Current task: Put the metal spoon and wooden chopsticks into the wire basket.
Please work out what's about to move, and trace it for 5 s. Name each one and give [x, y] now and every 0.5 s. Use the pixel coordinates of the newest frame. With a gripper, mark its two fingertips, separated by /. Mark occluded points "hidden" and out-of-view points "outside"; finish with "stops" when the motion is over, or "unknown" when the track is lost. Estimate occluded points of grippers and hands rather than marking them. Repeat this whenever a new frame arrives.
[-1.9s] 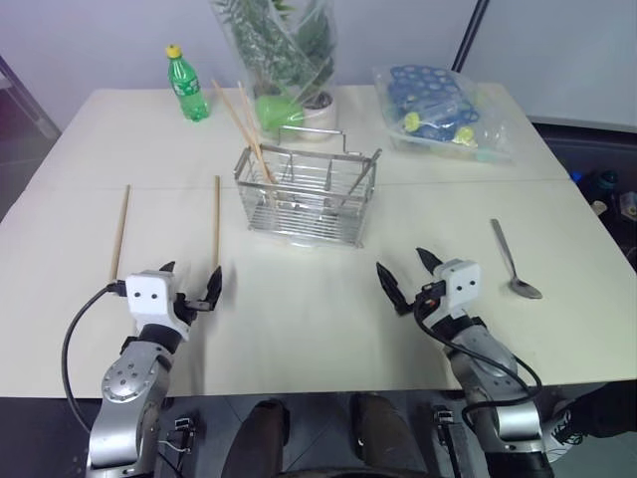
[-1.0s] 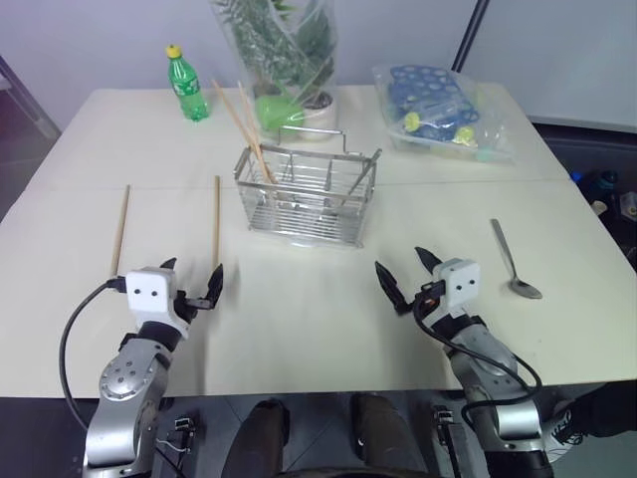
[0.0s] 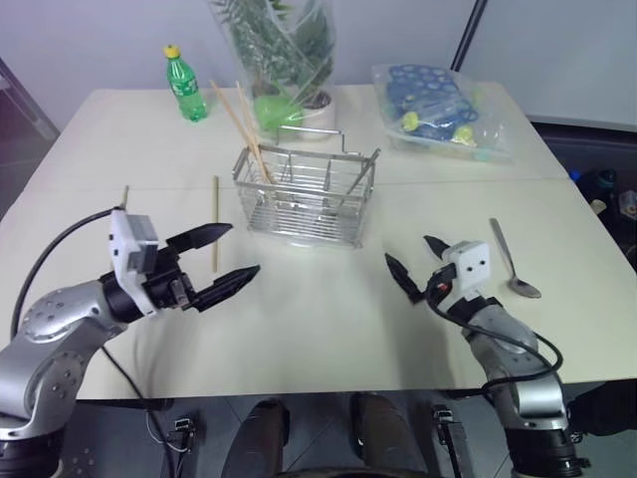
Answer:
metal spoon: [515, 261] [515, 261] [515, 261] [515, 261] [515, 261] [515, 261] [512, 260] [508, 252] [522, 126] [420, 72] [344, 94]
left gripper: [233, 226]/[261, 267] [276, 230]/[290, 282] [289, 237]/[303, 288] [294, 238]/[309, 291] [299, 230]/[317, 281] [301, 224]/[321, 274] [298, 217]/[320, 266] [299, 216]/[318, 266] [275, 197]/[296, 239] [246, 184]/[279, 218] [231, 172]/[272, 198]
right gripper: [385, 253]/[424, 236] [461, 230]/[506, 213] [507, 236]/[557, 215] [478, 260]/[518, 234] [479, 258]/[517, 233] [484, 255]/[519, 230] [495, 252]/[512, 243] [495, 244]/[505, 240] [517, 123]/[526, 120] [413, 44]/[424, 42] [336, 80]/[347, 76]

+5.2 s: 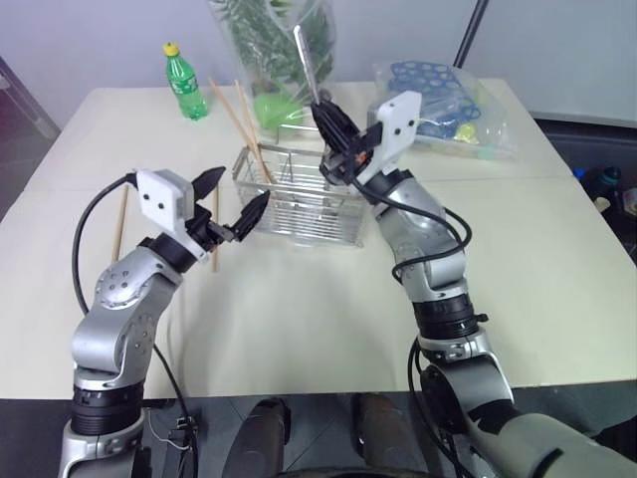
metal spoon: [320, 108] [331, 138] [338, 171] [339, 174] [342, 172] stops
wooden chopstick: [216, 224] [216, 224] [216, 224] [216, 224] [216, 224] [216, 224] [216, 224] [216, 224] [216, 224] [212, 224] [203, 225]
left gripper: [226, 166]/[270, 190] [230, 160]/[275, 183] [218, 158]/[264, 178] [189, 163]/[237, 174] [160, 197]/[209, 199] [156, 212]/[206, 211] [167, 214]/[215, 211] [175, 214]/[220, 210] [184, 219]/[227, 216] [188, 220]/[222, 217] [196, 221]/[207, 220]
right gripper: [312, 104]/[321, 100] [314, 116]/[334, 106] [310, 110]/[351, 85] [326, 105]/[375, 65] [356, 206]/[389, 161] [364, 272]/[388, 224] [366, 278]/[387, 228] [366, 276]/[387, 225] [363, 275]/[384, 223] stops

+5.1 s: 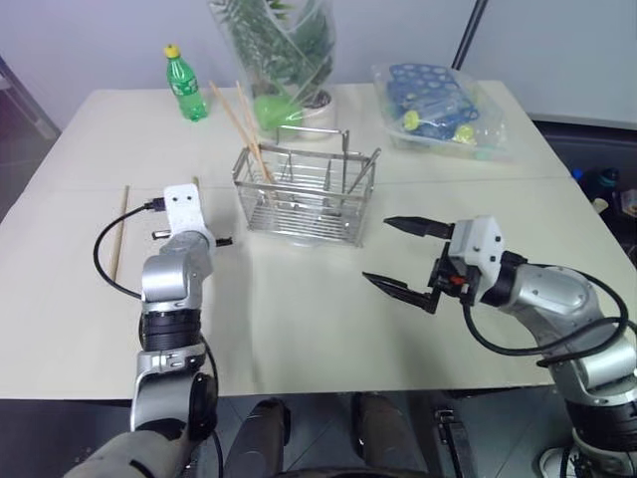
wooden chopstick: [201, 225] [163, 117] [185, 58] [235, 62] [267, 77] [277, 87] [288, 118] [289, 153] stops
left gripper: [197, 221]/[204, 221] [159, 107]/[167, 108] [180, 33]/[187, 34] [231, 40]/[237, 40] [264, 81]/[271, 81] [268, 97]/[278, 100] [263, 99]/[287, 108] [219, 95]/[261, 104] [136, 134]/[184, 136] [112, 182]/[158, 181] [92, 222]/[136, 219]
right gripper: [361, 273]/[383, 220] [356, 241]/[387, 192] [349, 217]/[387, 174] [346, 205]/[386, 166] [346, 201]/[388, 162] [346, 198]/[388, 159] [347, 196]/[389, 157] [348, 207]/[384, 163] [346, 233]/[373, 181] [347, 249]/[369, 194] [349, 260]/[368, 205]

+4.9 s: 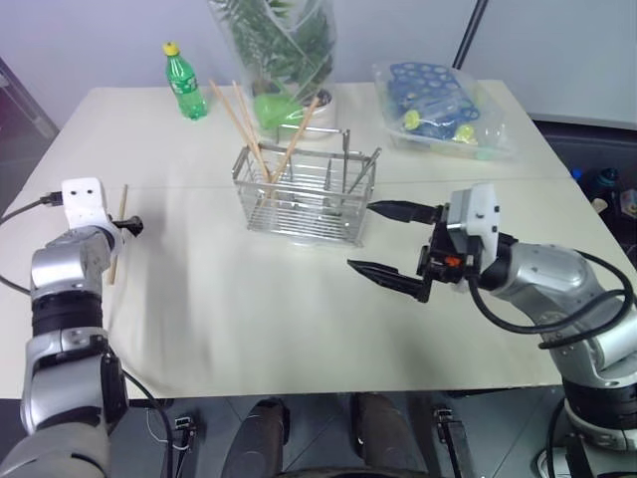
wooden chopstick: [119, 234] [116, 236] [106, 233] [118, 172] [195, 37] [248, 70] [257, 102] [265, 134] [269, 147] stops
left gripper: [94, 221]/[137, 218] [88, 226]/[130, 223] [100, 226]/[107, 226] [112, 161]/[119, 161] [187, 3]/[195, 4] [243, 25]/[250, 26] [245, 56]/[266, 63] [248, 87]/[282, 100] [250, 102]/[288, 120] [238, 120]/[278, 143] [223, 144]/[265, 169]
right gripper: [347, 261]/[366, 205] [354, 258]/[376, 203] [356, 258]/[377, 203] [360, 252]/[382, 200] [363, 223]/[396, 179] [360, 210]/[398, 172] [357, 215]/[394, 176] [353, 219]/[390, 180] [356, 214]/[394, 173] [362, 205]/[400, 166] [359, 210]/[397, 172]

